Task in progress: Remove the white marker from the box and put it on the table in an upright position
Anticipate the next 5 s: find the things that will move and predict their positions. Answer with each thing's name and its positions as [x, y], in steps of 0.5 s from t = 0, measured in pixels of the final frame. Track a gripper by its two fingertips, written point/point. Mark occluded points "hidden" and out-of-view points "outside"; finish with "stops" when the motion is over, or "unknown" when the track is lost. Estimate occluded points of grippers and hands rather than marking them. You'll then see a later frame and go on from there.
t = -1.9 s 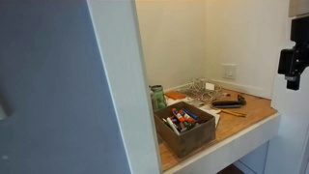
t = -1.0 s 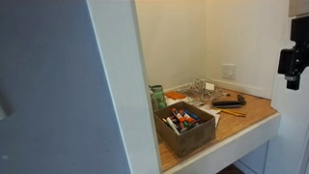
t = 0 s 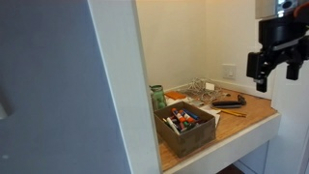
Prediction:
gripper: [289, 79]/[261, 90] [239, 83]/[212, 90] [212, 89]/[189, 94] [196, 101]/[175, 104] [193, 101]/[172, 105] [193, 106]/[173, 110] [188, 113]/[169, 116] [184, 117]/[166, 120] [177, 123]/[169, 124] [175, 123]/[167, 124] [178, 125]/[169, 127]

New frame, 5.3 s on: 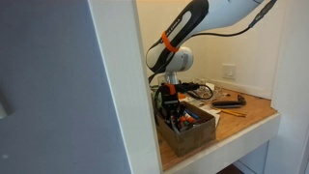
white marker: [174, 126] [174, 126] [175, 114] [176, 101] [187, 93] [195, 85] [212, 76] [222, 72] [222, 73] [226, 76] [233, 81]
gripper: [177, 127]/[172, 128] [176, 128]/[173, 128] [169, 113]/[166, 114] [172, 94]/[169, 94] [185, 86]/[183, 86] [193, 79]/[191, 80] [211, 69]/[210, 69] [224, 71]/[223, 71] [223, 72]/[222, 72] [226, 72]/[225, 72] [236, 79]/[235, 79]

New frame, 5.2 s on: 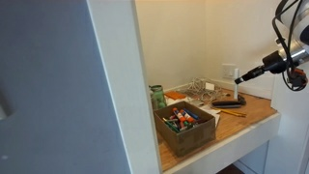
white marker: [236, 84] [238, 88] [239, 92] [236, 97] [232, 102] [230, 105] [230, 105] [230, 105] [229, 105] [227, 104] [226, 104]
gripper: [237, 83]/[236, 84] [241, 90]/[240, 91] [241, 91]/[240, 92] [238, 99]/[237, 99] [232, 103]/[231, 104] [231, 104]/[230, 105] [231, 104]/[230, 105] [231, 104]/[230, 105] [230, 104]/[229, 105] [228, 103]/[227, 105] [227, 103]/[226, 104]

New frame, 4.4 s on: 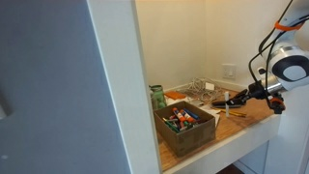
gripper: [228, 103]/[227, 105] [227, 103]/[226, 104] [227, 104]/[226, 105] [228, 105]/[227, 106] [229, 103]/[227, 107] [232, 102]/[228, 108] [237, 102]/[233, 110] [243, 103]/[239, 111] [246, 90]/[238, 97] [252, 88]/[241, 92] [253, 89]/[241, 93]

